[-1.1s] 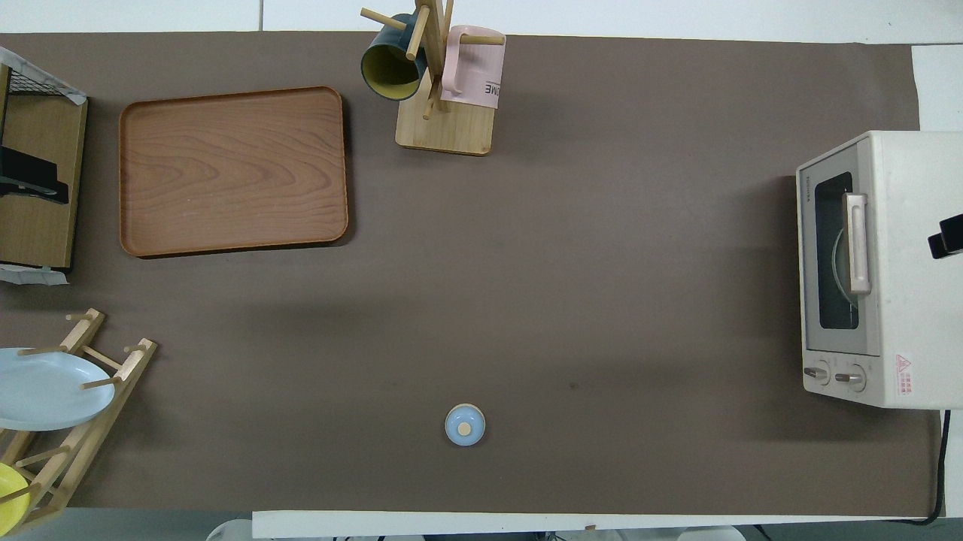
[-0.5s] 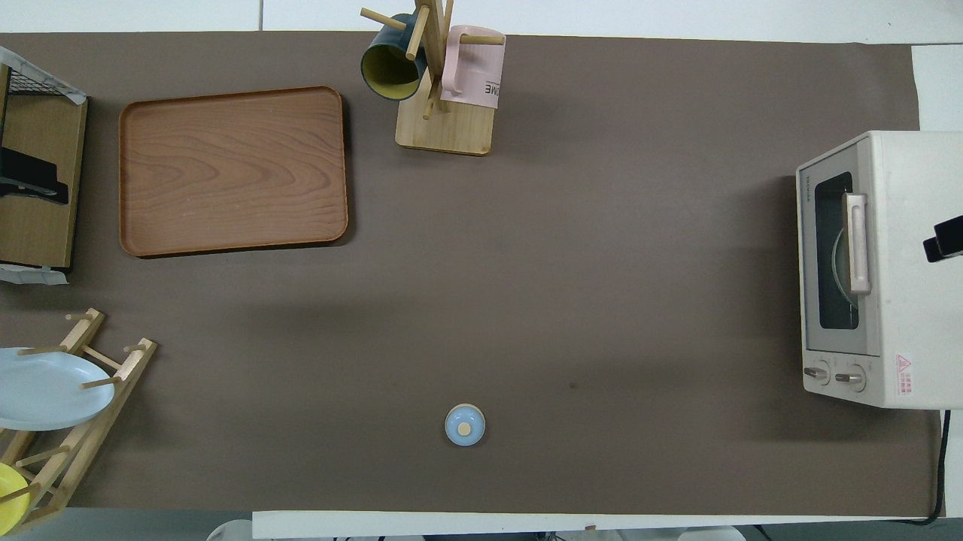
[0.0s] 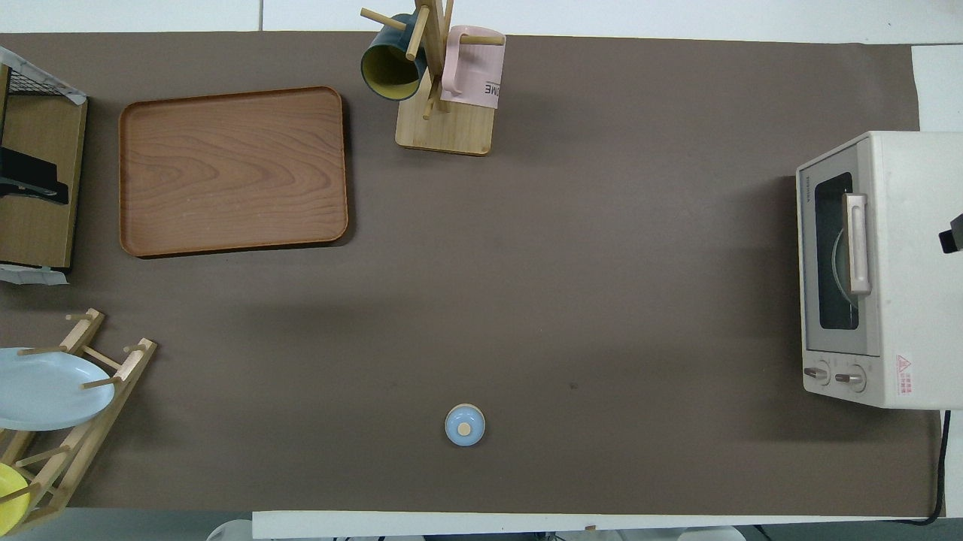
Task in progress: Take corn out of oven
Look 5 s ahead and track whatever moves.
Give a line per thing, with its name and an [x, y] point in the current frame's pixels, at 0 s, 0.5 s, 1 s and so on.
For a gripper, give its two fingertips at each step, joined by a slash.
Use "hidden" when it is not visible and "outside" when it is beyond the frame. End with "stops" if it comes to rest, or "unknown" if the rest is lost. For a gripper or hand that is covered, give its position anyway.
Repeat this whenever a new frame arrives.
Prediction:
oven door with glass window: [837, 248] [837, 248] [836, 248] [820, 248] [775, 252] [755, 257] stops
light green plate: [885, 263] [885, 263] [885, 263] hidden hidden [843, 264] [838, 264] hidden hidden hidden hidden
robot's right gripper: outside/[945, 244] [875, 246]/[875, 246] [854, 253]/[853, 253] [824, 247]/[824, 248] [716, 242]/[716, 242] [693, 244]/[692, 244] [668, 227]/[665, 228] [760, 243]/[718, 243] [786, 256]/[747, 254] [773, 259]/[767, 259] [664, 233]/[662, 233]

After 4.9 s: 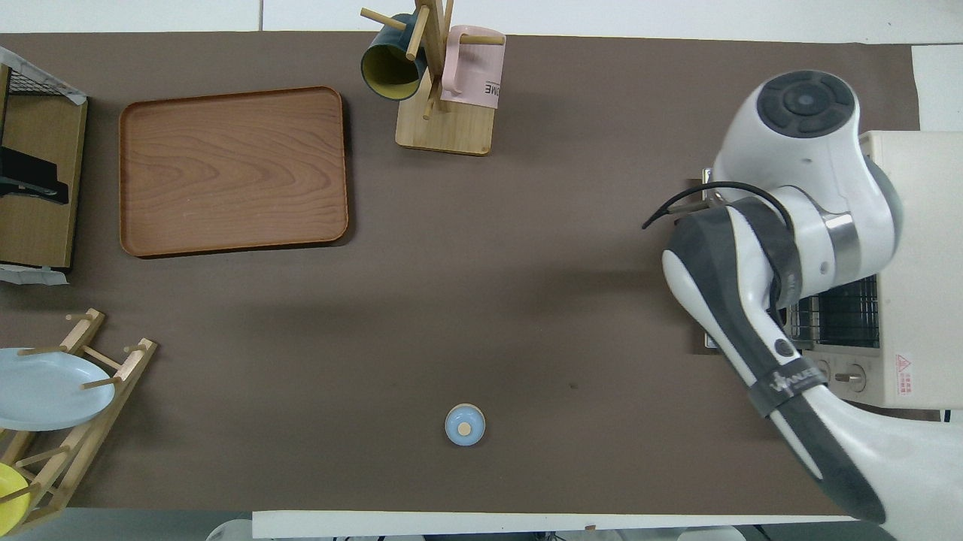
oven door with glass window: [752, 258] [752, 258] [752, 258] [752, 258] [752, 258] [756, 257] [786, 251] [837, 248] stops
yellow corn cob: hidden hidden [471, 274] [471, 274] [471, 274] [472, 274] [474, 273] [446, 258] [322, 204] [242, 171] [251, 173]
robot's left gripper: [50, 191]/outside [50, 193]/outside [60, 211]/outside [160, 244]/[79, 251] [408, 271]/[349, 288] [472, 253]/[422, 275] [476, 245]/[443, 261] [460, 237]/[432, 251] [317, 166]/[285, 175] [250, 138]/[218, 141] [256, 137]/[199, 144]
robot's right gripper: [690, 236]/[688, 236] [481, 244]/[479, 244] [433, 256]/[415, 251] [597, 211]/[538, 204] [683, 248]/[665, 249] [696, 257]/[695, 257] [757, 247]/[755, 248] [839, 243]/[832, 246] [896, 240]/[843, 250] outside outside/[920, 234]

